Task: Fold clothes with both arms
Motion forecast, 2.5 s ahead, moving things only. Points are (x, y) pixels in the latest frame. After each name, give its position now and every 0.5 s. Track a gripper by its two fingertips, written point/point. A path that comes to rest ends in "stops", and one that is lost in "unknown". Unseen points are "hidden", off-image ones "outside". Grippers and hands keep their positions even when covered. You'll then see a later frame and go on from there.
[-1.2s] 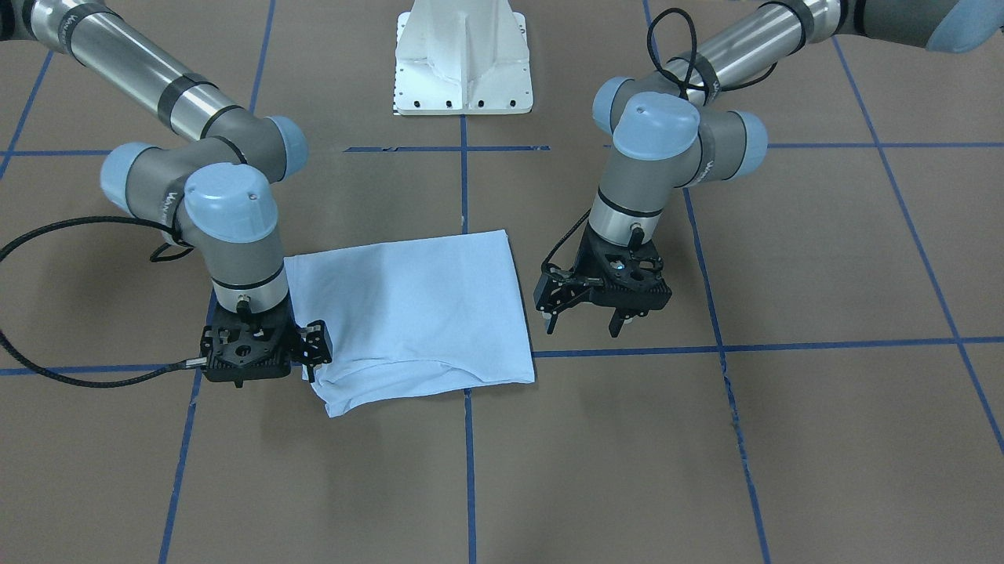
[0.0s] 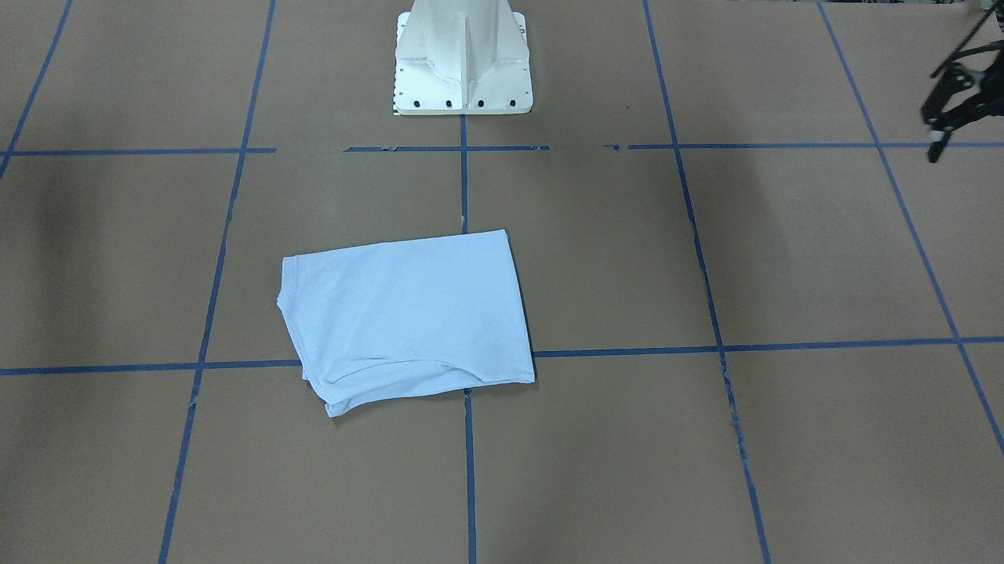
robot's left gripper: outside/(936, 161) outside outside stops

